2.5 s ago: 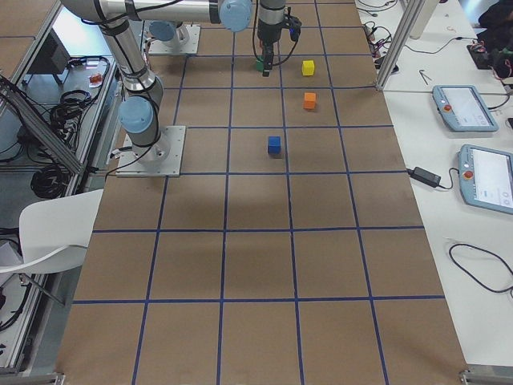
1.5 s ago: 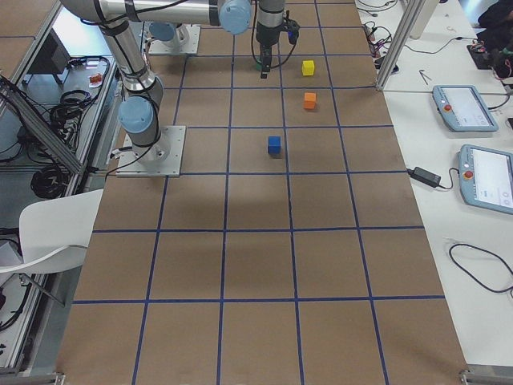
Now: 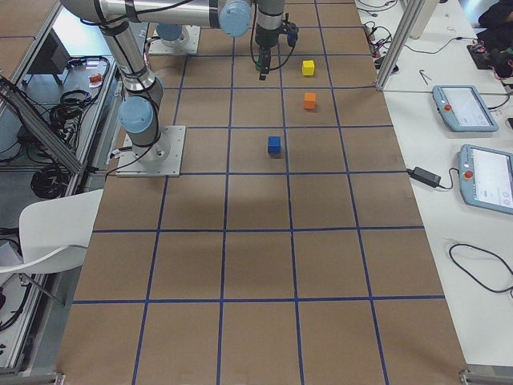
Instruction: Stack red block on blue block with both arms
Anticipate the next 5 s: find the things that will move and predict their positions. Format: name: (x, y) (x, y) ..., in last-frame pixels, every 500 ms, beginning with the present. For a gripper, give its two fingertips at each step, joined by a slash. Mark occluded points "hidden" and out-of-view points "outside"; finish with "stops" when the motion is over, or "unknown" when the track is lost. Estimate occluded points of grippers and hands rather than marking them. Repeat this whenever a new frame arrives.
red block: hidden hidden hidden hidden hidden (281, 39) (282, 50) (283, 63) (284, 75) (284, 80) (283, 83)
robot's left gripper: (273, 3)/(273, 13) (269, 23)/(266, 32) (265, 31)/(261, 40) (263, 36)/(260, 44) (267, 38)/(266, 43) (277, 40)/(277, 45) (286, 50)/(287, 56) (289, 67)/(290, 74) (284, 75)/(285, 82) (282, 77)/(283, 85) (291, 56)/(295, 66)

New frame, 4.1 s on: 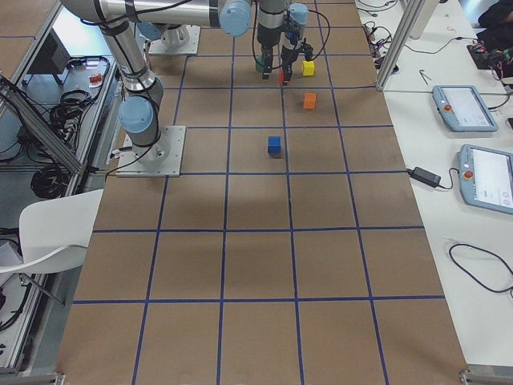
robot's left gripper: (282, 76)/(284, 83) (283, 75)/(285, 84) (293, 49)/(296, 59) (292, 9)/(294, 19) outside outside stops
robot's right gripper: (264, 63)/(265, 78) (264, 63)/(265, 79) (265, 65)/(266, 80) (278, 65)/(281, 81) (285, 62)/(291, 77) (282, 67)/(289, 80) (277, 72)/(284, 85) (275, 75)/(281, 89) (274, 74)/(280, 88) (275, 78)/(279, 86) (280, 72)/(284, 81)

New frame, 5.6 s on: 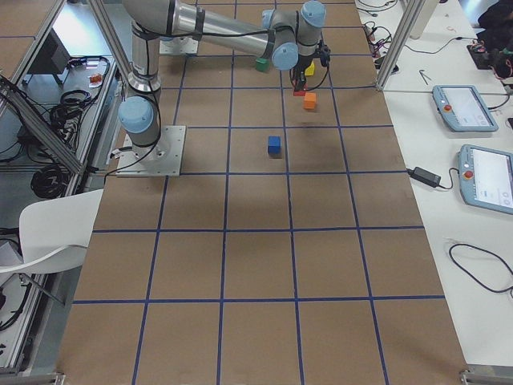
red block: (299, 88) (290, 107) (282, 125) (280, 129) (279, 133) (277, 135) stops
robot's right gripper: (294, 81)/(295, 91) (287, 107)/(289, 117) (277, 117)/(279, 128) (275, 125)/(276, 136) (273, 126)/(274, 137) (273, 127)/(275, 138) (270, 129)/(271, 140) (270, 128)/(271, 141) (272, 120)/(275, 138) (280, 99)/(283, 118) (281, 73)/(284, 90)

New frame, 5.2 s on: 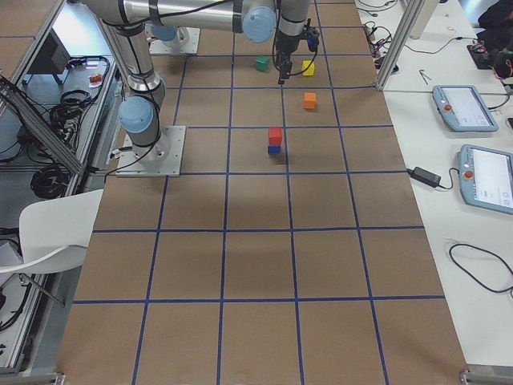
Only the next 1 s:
robot's right gripper: (278, 66)/(281, 83) (273, 58)/(275, 75) (274, 58)/(276, 74)

